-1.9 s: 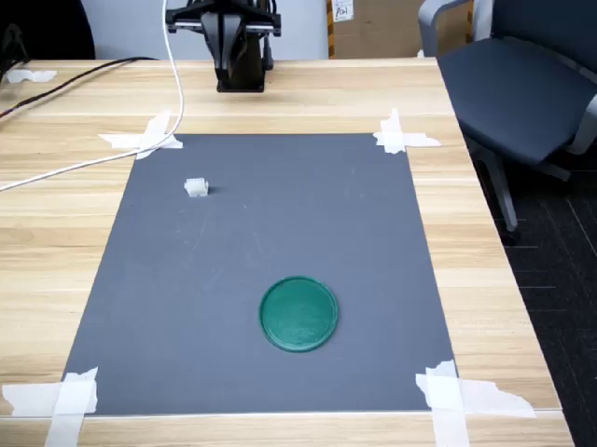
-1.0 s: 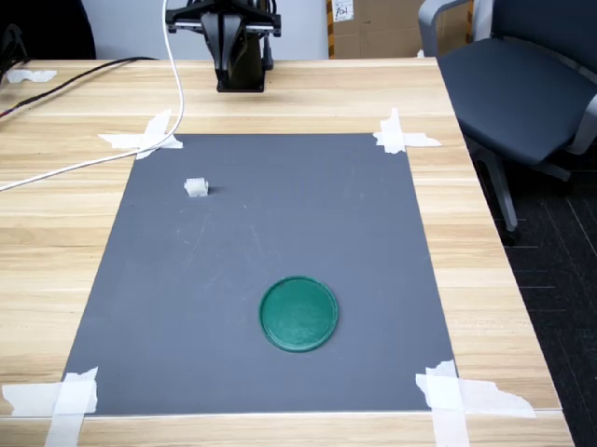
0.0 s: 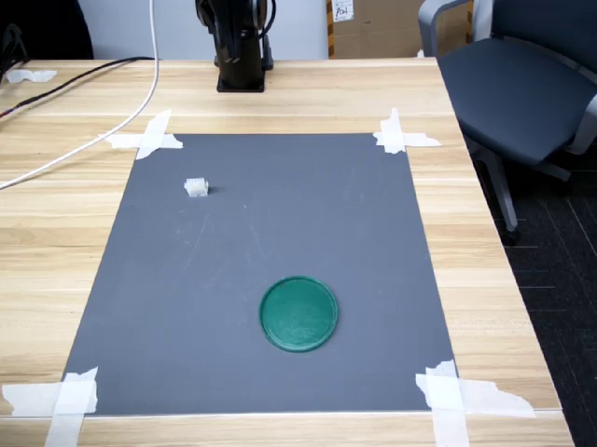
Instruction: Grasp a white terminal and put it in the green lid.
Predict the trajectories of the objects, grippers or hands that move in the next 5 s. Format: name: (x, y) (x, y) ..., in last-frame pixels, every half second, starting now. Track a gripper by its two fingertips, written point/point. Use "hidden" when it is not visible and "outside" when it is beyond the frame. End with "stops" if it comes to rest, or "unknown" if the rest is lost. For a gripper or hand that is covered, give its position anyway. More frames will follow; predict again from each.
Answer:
gripper: (233, 62)/(233, 62) (216, 66)/(216, 66) (218, 88)/(212, 90) (211, 109)/(173, 115) (200, 131)/(157, 134) (211, 130)/(172, 140) (213, 140)/(177, 153) (207, 161)/(174, 177) (211, 172)/(179, 190) (216, 182)/(187, 198) (211, 183)/(192, 194)

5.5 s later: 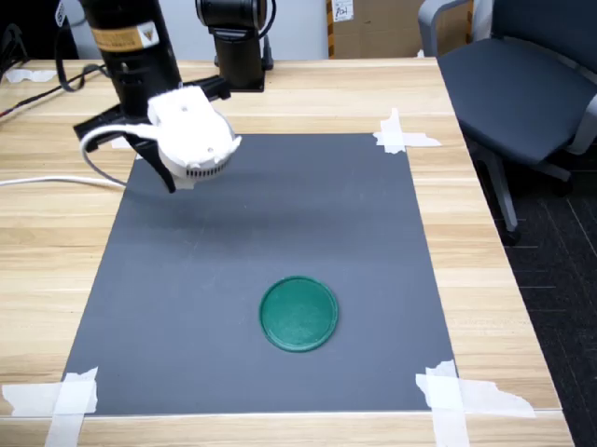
white terminal block: (183, 179) (238, 194) (284, 252) (292, 283) (295, 287) (298, 291) stops
gripper: (197, 177)/(172, 189) (253, 188)/(231, 203) (290, 252)/(271, 270) (301, 275)/(286, 295) (314, 276)/(295, 301) (305, 276)/(280, 307) (311, 253)/(280, 281) (275, 138)/(275, 138) (188, 32)/(188, 32) (219, 91)/(219, 91) (207, 88)/(207, 88)

